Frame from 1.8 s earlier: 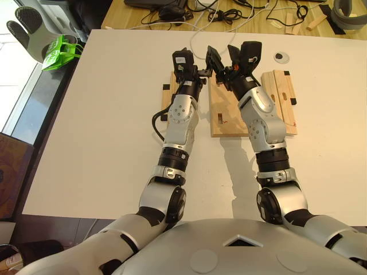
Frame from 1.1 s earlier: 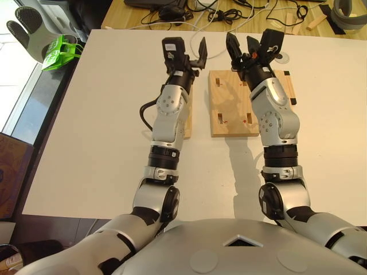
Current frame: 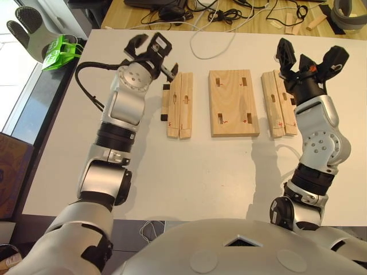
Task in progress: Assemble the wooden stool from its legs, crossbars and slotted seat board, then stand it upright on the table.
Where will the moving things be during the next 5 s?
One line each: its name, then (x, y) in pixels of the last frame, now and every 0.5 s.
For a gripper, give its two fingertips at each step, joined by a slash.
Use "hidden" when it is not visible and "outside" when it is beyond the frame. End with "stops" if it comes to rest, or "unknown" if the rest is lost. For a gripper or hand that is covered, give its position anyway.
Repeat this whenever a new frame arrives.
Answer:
wooden leg marked 3: (174, 105) (180, 106) (186, 106) (189, 107) (191, 107) (194, 108) (197, 108) stops
wooden leg marked 1: (186, 105) (192, 105) (198, 105) (201, 105) (202, 105) (205, 106) (209, 107) stops
wooden crossbar with black ends: (165, 103) (170, 105) (175, 106) (178, 107) (180, 108) (183, 111) (186, 113) (178, 111) (174, 109) stops
left gripper: (146, 36)/(177, 64) (154, 62)/(177, 92) (162, 78)/(181, 107) (163, 72)/(186, 99) (161, 68)/(185, 95) (168, 77)/(189, 105) (175, 86)/(192, 116) (170, 84)/(184, 115) (161, 71)/(183, 100) (164, 87)/(183, 116) (162, 96)/(180, 121)
right gripper: (282, 38)/(302, 54) (288, 43)/(304, 61) (289, 45)/(303, 64) (284, 44)/(299, 63) (284, 43)/(299, 62) (284, 43)/(299, 62) (283, 43)/(299, 62) (282, 43)/(298, 62) (280, 43)/(296, 61) (280, 42)/(296, 60) (276, 46)/(293, 63)

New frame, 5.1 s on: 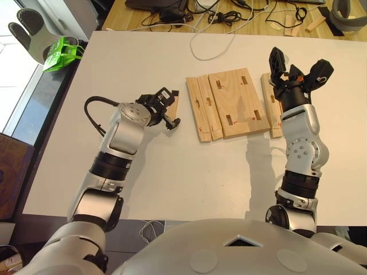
slotted wooden seat board: (238, 103) (239, 104) (241, 104) (245, 103) (248, 103) stops
wooden leg marked 3: (198, 109) (200, 110) (202, 108) (205, 108) (208, 108) stops
wooden leg marked 1: (210, 107) (210, 108) (213, 107) (217, 106) (220, 105) stops
wooden leg marked 2: (286, 103) (286, 103) (286, 103) (287, 103) (288, 103) (288, 103) (288, 103) (288, 103) (288, 103) (288, 103) (298, 101)
wooden crossbar with black ends: (173, 109) (178, 110) (188, 111) (183, 82) (179, 53) (206, 17) (224, 42) (229, 47) (236, 47) (290, 84) (309, 93)
left gripper: (161, 96)/(179, 120) (177, 95)/(193, 117) (185, 103)/(196, 110) (179, 78)/(189, 83) (173, 53)/(183, 56) (202, 7)/(216, 16) (220, 36)/(231, 48) (224, 41)/(235, 53) (220, 16)/(238, 36) (173, 3)/(199, 6) (169, 1)/(196, 6)
right gripper: (275, 47)/(292, 64) (282, 44)/(299, 62) (283, 43)/(301, 61) (284, 21)/(302, 41) (284, 0)/(303, 22) (234, 0)/(258, 0) (233, 7)/(244, 5) (237, 10)/(248, 8) (245, 8)/(255, 8) (300, 58)/(308, 57) (317, 70)/(325, 68)

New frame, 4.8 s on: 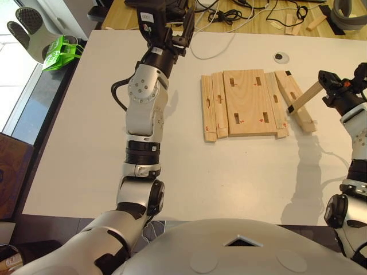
wooden leg marked 2: (296, 101) (300, 101) (303, 99) (304, 98) (303, 99) (301, 101) (301, 103) (293, 104) stops
wooden crossbar with black ends: (308, 95) (311, 90) (312, 84) (311, 79) (310, 79) (309, 79) (304, 82) (299, 81) (295, 82) (297, 77) (298, 77)
left gripper: (166, 0)/(194, 3) (172, 3)/(199, 9) (178, 4)/(204, 14) (184, 3)/(208, 17) (184, 2)/(210, 18) (185, 1)/(211, 19) (185, 1)/(211, 19) (185, 1)/(211, 18) (186, 1)/(212, 18) (183, 19)/(209, 26) (183, 22)/(209, 29)
right gripper: (319, 73)/(327, 72) (315, 67)/(322, 64) (313, 61)/(320, 57) (312, 56)/(319, 52) (313, 55)/(319, 52) (313, 54)/(320, 52) (303, 61)/(309, 56) (302, 56)/(308, 53) (295, 55)/(303, 52) (309, 32)/(323, 28) (297, 35)/(303, 30)

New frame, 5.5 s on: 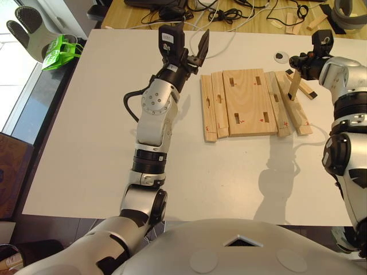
wooden leg marked 2: (294, 103) (294, 103) (294, 104) (295, 105) (298, 112) (296, 113) (295, 117) (298, 119) (301, 120) (304, 120) (305, 120)
wooden crossbar with black ends: (296, 81) (296, 82) (296, 83) (297, 84) (302, 89) (303, 90) (298, 96) (299, 100) (304, 99) (307, 98) (308, 98)
left gripper: (183, 22)/(209, 29) (182, 22)/(208, 29) (182, 23)/(208, 29) (181, 24)/(207, 30) (179, 25)/(205, 32) (181, 18)/(207, 27) (184, 11)/(209, 24) (186, 11)/(212, 24) (184, 21)/(210, 32) (182, 31)/(207, 40) (185, 33)/(209, 40)
right gripper: (290, 61)/(294, 57) (293, 59)/(300, 57) (295, 57)/(305, 57) (299, 57)/(310, 59) (306, 65)/(313, 67) (308, 68)/(314, 69) (298, 76)/(303, 78) (298, 82)/(304, 84) (307, 68)/(326, 67) (309, 44)/(335, 39) (282, 11)/(288, 10)

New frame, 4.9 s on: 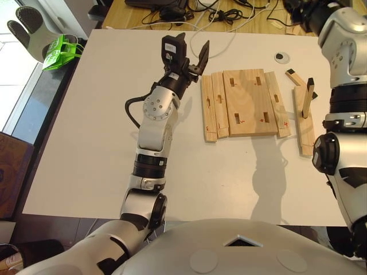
wooden leg marked 2: (304, 120) (305, 121) (306, 122) (307, 124) (307, 127) (308, 128) (310, 131) stops
wooden crossbar with black ends: (308, 98) (309, 98) (317, 100) (323, 102) (325, 105) (322, 105) (326, 108) (322, 109) stops
left gripper: (185, 33)/(209, 40) (184, 32)/(208, 39) (182, 34)/(206, 41) (181, 35)/(205, 42) (181, 34)/(205, 41) (181, 35)/(205, 42) (181, 37)/(204, 43) (175, 41)/(198, 46) (171, 42)/(195, 47) (172, 41)/(196, 45) (172, 39)/(197, 44)
right gripper: (284, 0)/(290, 0) (276, 57)/(280, 51) (306, 23)/(320, 19) (325, 16)/(346, 14) (326, 48)/(351, 48) (335, 18)/(361, 18) (325, 38)/(352, 37) (305, 77)/(330, 66) (321, 109)/(349, 100) (321, 103)/(341, 98) (320, 97)/(333, 96)

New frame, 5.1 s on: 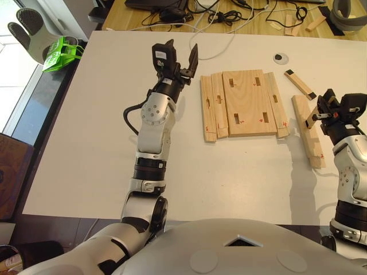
slotted wooden seat board: (248, 103) (248, 103) (248, 103) (248, 103) (248, 103) (248, 103) (248, 103) (248, 103) (248, 103) (243, 102) (237, 102)
wooden leg marked 3: (208, 108) (208, 108) (208, 108) (208, 108) (208, 108) (208, 108) (208, 108) (208, 108) (208, 108) (201, 106) (195, 104)
wooden leg marked 1: (220, 105) (220, 105) (220, 105) (220, 105) (220, 105) (220, 105) (220, 105) (220, 105) (220, 105) (213, 104) (206, 103)
wooden leg marked 4: (277, 105) (277, 105) (277, 105) (277, 105) (277, 105) (277, 105) (277, 105) (277, 105) (277, 105) (271, 103) (265, 102)
wooden leg marked 2: (309, 131) (311, 123) (282, 34) (259, 30) (246, 32) (248, 25) (253, 16) (214, 13) (209, 18) (212, 21) (214, 25)
wooden crossbar with black ends: (321, 108) (323, 103) (296, 7) (271, 3) (257, 3) hidden hidden hidden (216, 2) (232, 9) (248, 17)
left gripper: (173, 39)/(197, 44) (171, 37)/(196, 40) (209, 0)/(221, 0) (227, 0)/(238, 0) (224, 0)/(235, 0) (227, 0)/(238, 0) (232, 0)/(243, 0) (195, 0)/(207, 0) (190, 0)/(204, 0) (198, 0)/(211, 0) (205, 0)/(218, 0)
right gripper: (320, 96)/(331, 95) (325, 89)/(336, 89) (298, 0)/(311, 0) (274, 0)/(286, 0) (259, 0)/(271, 0) (252, 10)/(268, 0) (246, 22)/(268, 0) (270, 95)/(285, 76) (297, 136)/(299, 132) (283, 132)/(285, 129) (269, 128)/(271, 125)

